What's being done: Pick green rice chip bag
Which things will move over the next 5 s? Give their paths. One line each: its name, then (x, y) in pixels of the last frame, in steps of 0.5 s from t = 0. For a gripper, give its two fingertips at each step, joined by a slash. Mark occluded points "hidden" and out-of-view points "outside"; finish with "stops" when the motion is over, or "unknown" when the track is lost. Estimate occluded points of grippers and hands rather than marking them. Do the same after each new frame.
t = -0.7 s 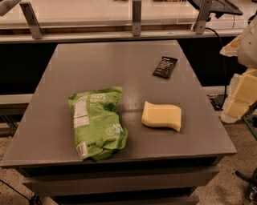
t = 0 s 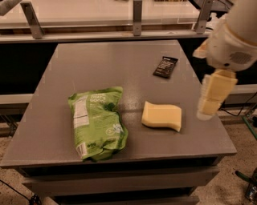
robot gripper with yellow fingers: (194, 55)/(202, 118) (160, 61)/(173, 117) (127, 67)/(145, 115) (102, 72)/(126, 117) (89, 80)/(127, 129) (79, 87)/(129, 129) (74, 97)/(134, 127) (70, 106)/(137, 122) (66, 113)/(138, 115) (59, 124)/(130, 115) (63, 135)/(126, 119)

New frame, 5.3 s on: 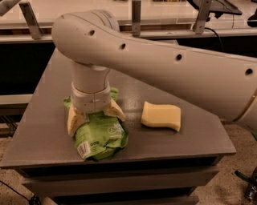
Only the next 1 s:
green rice chip bag: (97, 124) (99, 121) (101, 116)
robot gripper with yellow fingers: (71, 135)/(124, 120) (78, 130)/(121, 120) (84, 119)/(119, 116)

